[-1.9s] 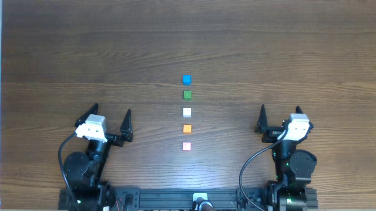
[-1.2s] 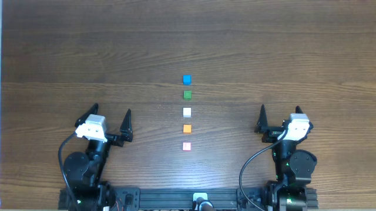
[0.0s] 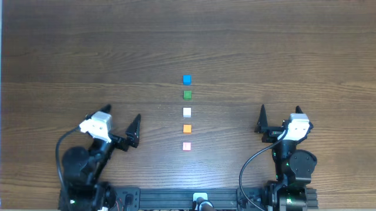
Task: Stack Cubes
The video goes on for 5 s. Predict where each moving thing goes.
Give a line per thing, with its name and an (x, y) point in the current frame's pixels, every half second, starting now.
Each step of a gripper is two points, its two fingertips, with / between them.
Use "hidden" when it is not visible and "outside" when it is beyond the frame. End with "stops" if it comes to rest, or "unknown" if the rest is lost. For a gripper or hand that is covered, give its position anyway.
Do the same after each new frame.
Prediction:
left gripper: (110, 105)/(140, 114) (169, 120)/(183, 129) (184, 134)/(199, 139) (176, 143)/(199, 143) (177, 145)/(198, 145) (179, 146)/(195, 146) (181, 146)/(193, 146) (183, 146)/(192, 146) (183, 142)/(192, 142) (183, 124)/(192, 124) (183, 106)/(192, 106)

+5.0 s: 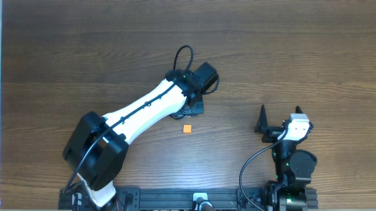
left gripper: (183, 106)/(192, 106) (183, 106)/(192, 106) (183, 109)/(192, 109) (183, 109)/(192, 109) (183, 109)/(192, 109) (183, 110)/(192, 110) (183, 110)/(192, 110) (183, 110)/(192, 110) (182, 110)/(192, 110) (179, 113)/(196, 113) (178, 127)/(196, 127)

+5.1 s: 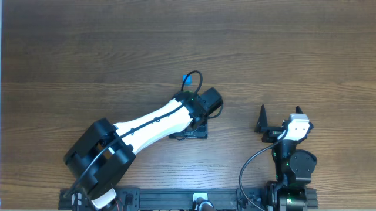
left gripper: (178, 130)/(196, 130) (179, 128)/(196, 128) (180, 128)/(194, 128) (183, 128)/(192, 128) (180, 128)/(189, 128) (186, 103)/(194, 103) (183, 102)/(192, 102) (183, 104)/(192, 104) (183, 106)/(192, 106) stops

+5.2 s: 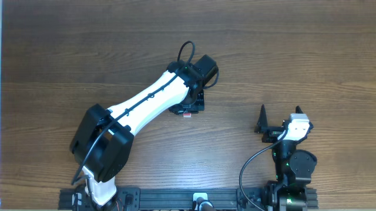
left gripper: (183, 108)/(192, 108) (177, 105)/(195, 104) (172, 103)/(199, 100) (113, 25)/(134, 22) (61, 67)/(98, 61) (80, 92)/(115, 94) (88, 98)/(122, 103) (94, 101)/(127, 107) stops

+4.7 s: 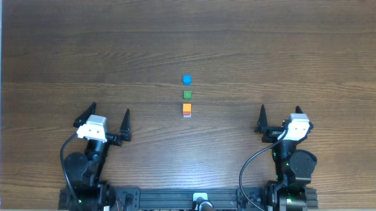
right gripper: (263, 104)/(298, 105) (264, 102)/(300, 103) (268, 97)/(311, 94) (269, 55)/(312, 49) (225, 56)/(263, 53) (191, 75)/(226, 72) (174, 89)/(206, 86) (173, 95)/(205, 92) (179, 95)/(198, 94) (183, 95)/(192, 94) (183, 94)/(192, 94)

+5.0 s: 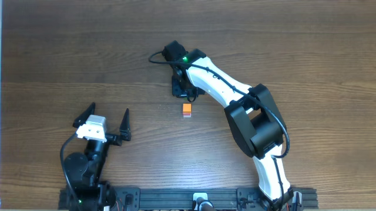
right gripper: (183, 94)/(192, 94) (183, 91)/(192, 91) (183, 96)/(192, 96) (183, 101)/(192, 100) (183, 105)/(191, 104) (182, 105)/(191, 104) (182, 105)/(191, 105) (182, 106)/(191, 105) (182, 106)/(191, 105) (182, 106)/(192, 105) (179, 105)/(193, 104)

